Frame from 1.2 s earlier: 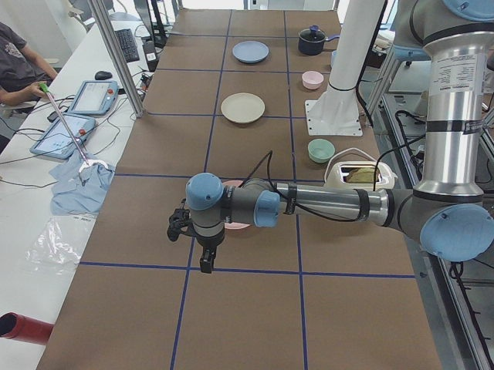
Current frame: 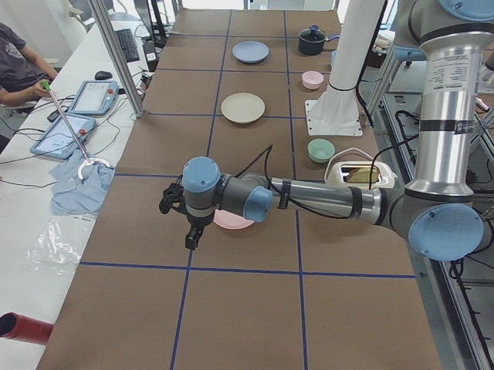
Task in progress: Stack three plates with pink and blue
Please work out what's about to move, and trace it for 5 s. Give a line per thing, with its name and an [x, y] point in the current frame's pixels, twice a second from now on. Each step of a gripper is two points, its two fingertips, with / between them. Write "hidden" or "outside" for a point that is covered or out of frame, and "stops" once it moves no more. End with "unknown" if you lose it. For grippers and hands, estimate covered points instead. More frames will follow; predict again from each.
pink plate: [238, 204] [238, 204] [238, 204] [238, 204] [238, 204] [233, 183] [228, 160] [223, 137] [227, 124] [233, 114] [237, 107]
robot's left gripper: [196, 246]/[207, 221] [206, 239]/[214, 215] [225, 237]/[228, 214] [234, 235]/[235, 216] [236, 230]/[237, 221] [237, 223]/[237, 222] [231, 202]/[232, 201] [224, 161]/[224, 160] [238, 128]/[238, 127] [245, 120]/[245, 119] [246, 119]/[246, 118]
robot's right gripper: [252, 2]/outside [251, 5]/outside [250, 5]/outside [249, 6]/[248, 1] [249, 6]/[248, 1] [249, 8]/[248, 4] [249, 15]/[248, 10] [247, 27]/[246, 21] [249, 39]/[248, 33] [252, 43]/[250, 37] [252, 45]/[251, 42]

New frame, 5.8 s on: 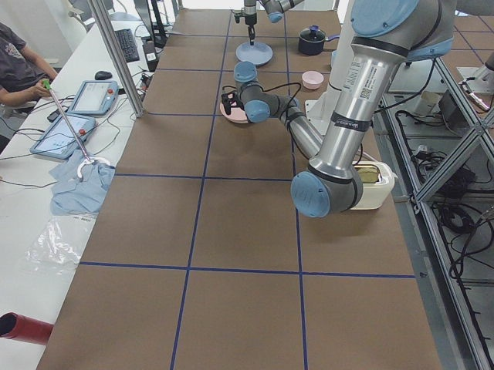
blue plate: [254, 53] [250, 50] [245, 46] [243, 45] [241, 44] [235, 54] [235, 74] [238, 89] [242, 101] [242, 105] [242, 106]
robot's left gripper: [250, 121]/[250, 120] [254, 119]/[254, 118] [250, 119]/[249, 118] [248, 118]/[248, 117] [250, 121]/[246, 109] [242, 125]/[239, 109] [232, 136]/[234, 120] [231, 142]/[234, 126] [231, 143]/[235, 127] [231, 144]/[235, 128] [222, 154]/[229, 138]
robot's right gripper: [253, 45]/[252, 44] [248, 40]/[248, 39] [244, 37]/[244, 37] [243, 36]/[243, 36] [240, 36]/[240, 35] [236, 44]/[236, 44] [236, 63]/[237, 63] [243, 82]/[243, 82] [245, 86]/[245, 86] [242, 83]/[243, 80] [234, 64]/[236, 59]

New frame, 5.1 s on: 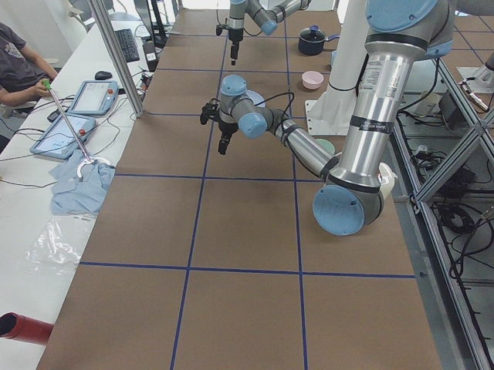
robot's left gripper: [219, 158]/[226, 142] [197, 195]/[212, 180] [192, 241]/[209, 221] [198, 260]/[213, 239] [208, 273]/[220, 248] [215, 276]/[225, 250] [215, 273]/[225, 247] [215, 272]/[225, 247] [220, 265]/[225, 239] stops
robot's right gripper: [234, 60]/[235, 54] [240, 37]/[238, 29] [251, 25]/[248, 18] [253, 20]/[251, 13] [254, 16]/[254, 10] [253, 9]/[255, 4] stops

